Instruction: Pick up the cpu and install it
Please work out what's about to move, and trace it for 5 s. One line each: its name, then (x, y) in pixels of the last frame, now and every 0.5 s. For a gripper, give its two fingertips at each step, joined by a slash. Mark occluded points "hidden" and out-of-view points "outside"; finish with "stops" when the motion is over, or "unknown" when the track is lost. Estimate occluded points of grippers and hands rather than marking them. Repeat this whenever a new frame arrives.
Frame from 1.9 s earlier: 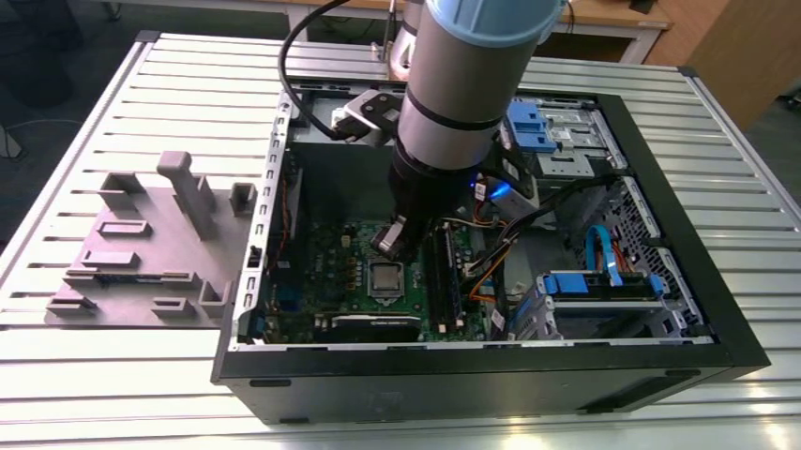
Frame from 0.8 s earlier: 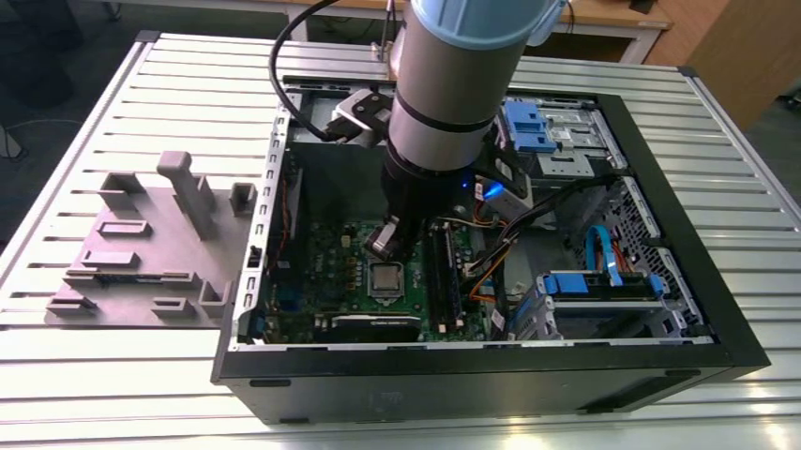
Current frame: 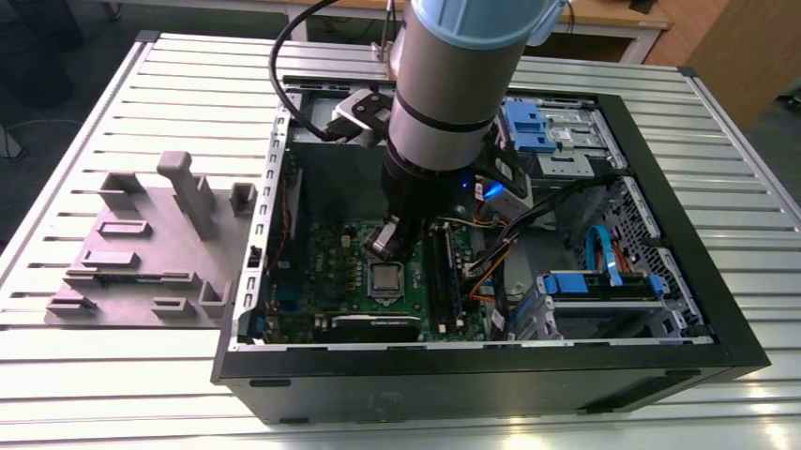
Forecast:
gripper: (406, 262)/(406, 262) (406, 259)/(406, 259) (407, 255)/(407, 255) (407, 250)/(407, 250) (407, 247)/(407, 247) (406, 244)/(406, 244) (405, 236)/(405, 236) (405, 233)/(405, 233) (405, 229)/(405, 229) (405, 224)/(405, 224) (405, 220)/(404, 221)

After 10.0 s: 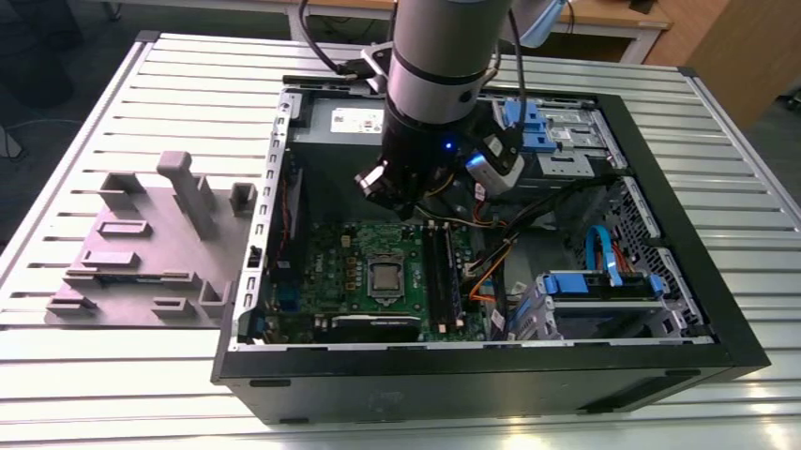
gripper: (407, 218)/(407, 218) (407, 218)/(407, 218) (409, 219)/(409, 219) (409, 220)/(409, 220) (410, 221)/(409, 221) (410, 221)/(410, 221) (412, 223)/(412, 223) (413, 225)/(413, 225) (413, 228)/(413, 228) (413, 231)/(413, 231) (414, 235)/(414, 235)

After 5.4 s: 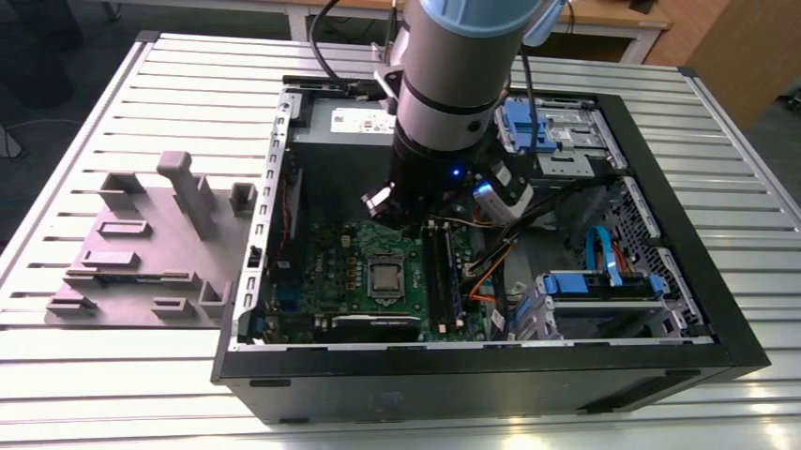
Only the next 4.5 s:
gripper: (415, 237)/(414, 237) (415, 240)/(415, 240) (415, 244)/(415, 244) (415, 250)/(415, 250) (416, 253)/(415, 253) (415, 256)/(415, 256) (415, 258)/(415, 258) (415, 260)/(415, 260) stops

